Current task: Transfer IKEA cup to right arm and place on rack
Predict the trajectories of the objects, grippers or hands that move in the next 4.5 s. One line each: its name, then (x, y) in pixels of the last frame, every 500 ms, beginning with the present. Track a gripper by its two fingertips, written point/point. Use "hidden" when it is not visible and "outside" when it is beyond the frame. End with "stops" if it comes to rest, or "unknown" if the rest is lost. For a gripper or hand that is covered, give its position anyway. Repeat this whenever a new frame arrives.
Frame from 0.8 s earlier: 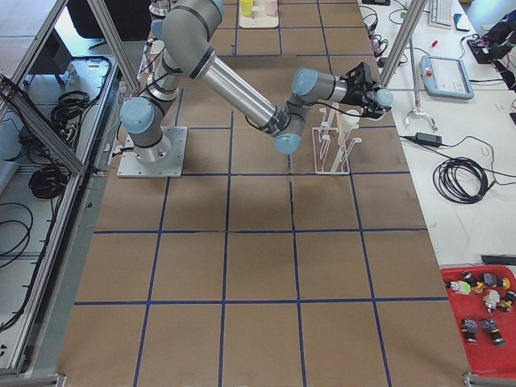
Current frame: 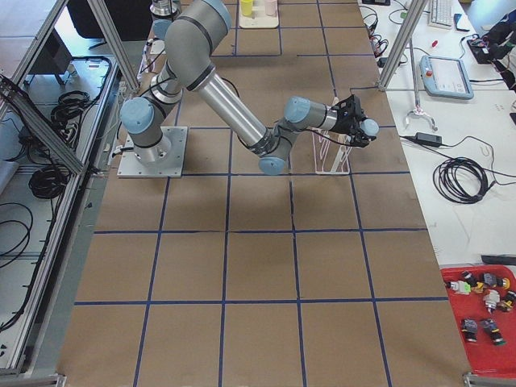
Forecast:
light blue cup: (368, 127) (363, 135) (358, 143) (355, 147) stops
robot's right gripper: (374, 122)/(377, 137) (369, 126)/(372, 141) (367, 122)/(370, 143) (368, 107)/(371, 129) (355, 84)/(357, 105) (325, 67)/(326, 85) (288, 57)/(287, 73) (270, 47)/(268, 64) stops

